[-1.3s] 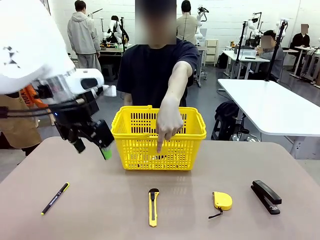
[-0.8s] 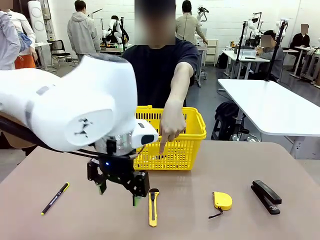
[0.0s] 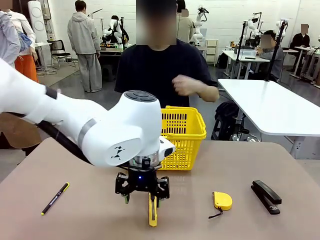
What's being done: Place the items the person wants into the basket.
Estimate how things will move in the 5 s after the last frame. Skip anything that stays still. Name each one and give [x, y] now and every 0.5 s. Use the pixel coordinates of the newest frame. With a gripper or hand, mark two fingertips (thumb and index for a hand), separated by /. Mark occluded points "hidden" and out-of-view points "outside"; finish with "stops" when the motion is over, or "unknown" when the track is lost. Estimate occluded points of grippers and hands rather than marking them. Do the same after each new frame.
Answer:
yellow utility knife: [154, 207] [154, 207] [154, 207] [154, 207] [154, 207] [154, 207] [154, 207] [155, 207] [155, 206] [155, 198] [154, 179]
robot's left gripper: [158, 204]/[129, 201] [167, 197]/[140, 196] [165, 206]/[139, 204] [165, 206]/[138, 204] [166, 203]/[140, 202] [167, 204]/[141, 204] [163, 208]/[148, 207] [159, 205]/[155, 205] [161, 205]/[154, 205] [158, 194]/[150, 193] [158, 161]/[149, 160]

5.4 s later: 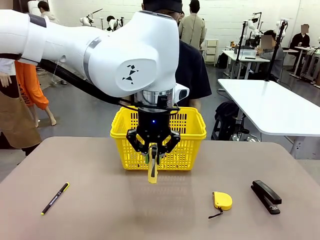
yellow utility knife: [153, 164] [143, 138] [135, 116] [139, 112] [141, 112] [141, 115] [143, 122] [145, 129] [149, 147] [151, 159] [151, 160]
robot's left gripper: [158, 162]/[149, 161] [155, 145]/[147, 144] [139, 117]/[132, 115] [144, 112]/[139, 110] [145, 114]/[140, 111] [145, 117]/[141, 114] [147, 121]/[144, 119] [148, 131]/[145, 129] [151, 133]/[143, 126] stops

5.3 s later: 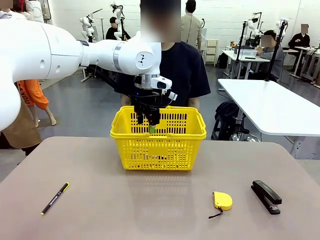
robot's left gripper: [152, 133]/[141, 124] [151, 133]/[141, 125] [152, 129]/[142, 121] [125, 100]/[118, 92] [84, 112]/[79, 104] [83, 120]/[78, 112] [81, 119]/[76, 110] [67, 97]/[67, 89] outside outside outside

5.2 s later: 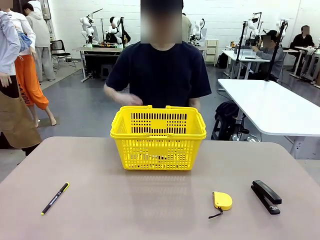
hand on the left: [139, 101]/[141, 104] [80, 86]/[74, 91] [62, 130]/[57, 145] [58, 129]/[54, 146] [57, 131]/[53, 149] [61, 129]/[56, 147] [66, 126]/[61, 145] [66, 125]/[61, 143] [67, 124]/[62, 143] [69, 125]/[64, 144] [101, 128]/[99, 134]
robot's left gripper: outside outside outside outside outside outside [2, 142]/outside [34, 155]/[17, 143] [37, 154]/[19, 142] [37, 155]/[19, 143] [46, 164]/[28, 152]

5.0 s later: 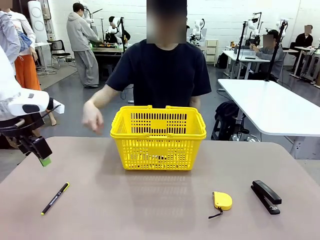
robot's left gripper: [46, 164]/[28, 152] [63, 173]/[44, 162] [63, 188]/[45, 178] [62, 193]/[43, 184] [62, 193]/[44, 184] [65, 191]/[46, 182] [68, 192]/[50, 183] [70, 192]/[51, 183] [65, 191]/[58, 188] [62, 188]/[61, 188] [63, 188]/[61, 187]

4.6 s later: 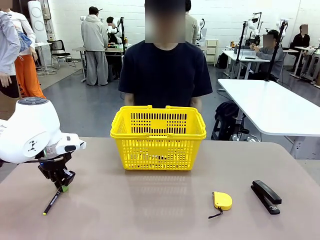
black pen with yellow ends: [55, 199] [52, 199] [48, 194] [44, 169] [46, 155] [54, 148] [62, 140] [110, 122] [133, 119] [138, 122] [142, 123]
robot's left gripper: [63, 188]/[61, 188] [63, 188]/[61, 187] [59, 190]/[57, 189] [58, 158]/[56, 156] [60, 150]/[57, 148] [60, 148]/[57, 147] [65, 143]/[63, 141] [125, 120]/[124, 118] [146, 121]/[146, 119] [153, 124]/[153, 123] [155, 125]/[155, 123]

